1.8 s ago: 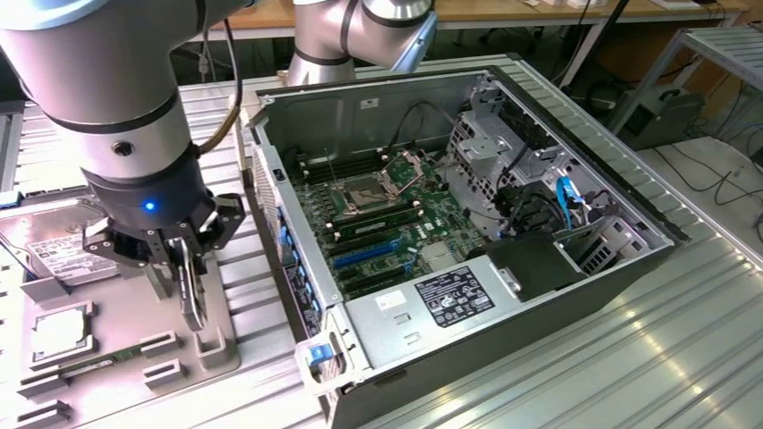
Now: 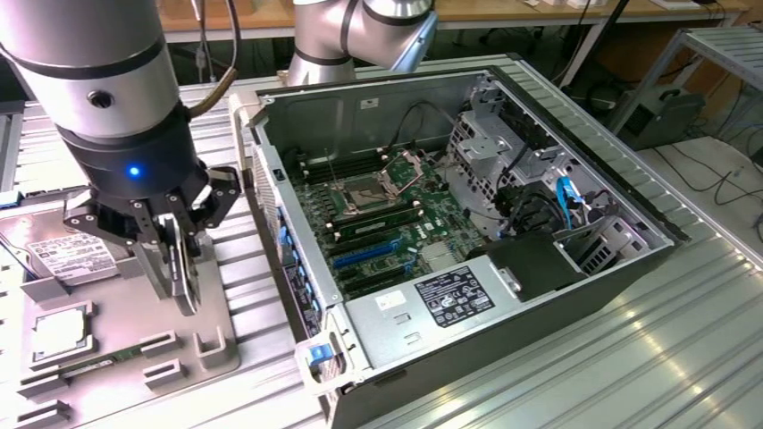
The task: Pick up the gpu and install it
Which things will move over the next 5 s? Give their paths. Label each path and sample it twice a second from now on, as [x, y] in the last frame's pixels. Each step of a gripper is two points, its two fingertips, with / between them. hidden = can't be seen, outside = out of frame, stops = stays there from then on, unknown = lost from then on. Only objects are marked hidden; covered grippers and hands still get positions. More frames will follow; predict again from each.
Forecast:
graphics card: [180, 268] [176, 260] [173, 251] [169, 242] [165, 231] [159, 218] [153, 201] [145, 182] [145, 176] [154, 171] [170, 167]
gripper: [193, 250]/[173, 255] [190, 242]/[170, 247] [187, 236]/[167, 240] [184, 227]/[163, 231] [180, 214]/[158, 219] [177, 208]/[155, 212] [169, 186]/[145, 190] [163, 168]/[137, 172] [161, 163]/[135, 167] [170, 161]/[145, 165] [187, 158]/[162, 162]

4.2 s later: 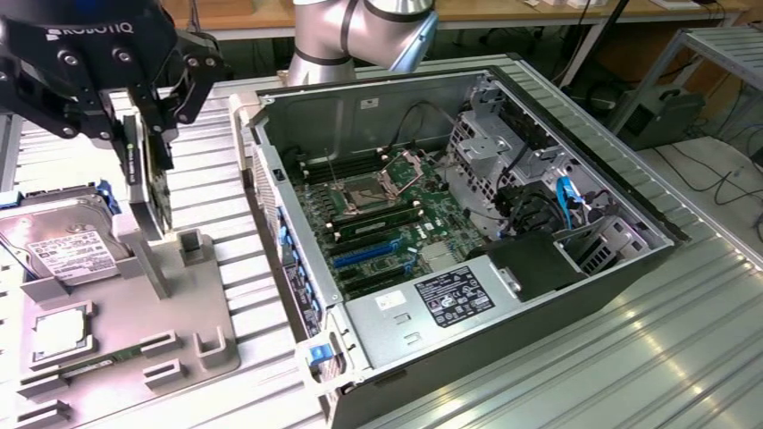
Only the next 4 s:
graphics card: [144, 174] [161, 170] [179, 164] [197, 160] [210, 157] [219, 155] [231, 153] [240, 151] [246, 150]
gripper: [162, 163]/[137, 167] [176, 160]/[151, 164] [194, 157]/[169, 161] [208, 155]/[184, 159] [218, 153]/[194, 157] [230, 151]/[207, 155] [241, 149]/[218, 153] [248, 148]/[225, 152] [257, 147]/[235, 150]

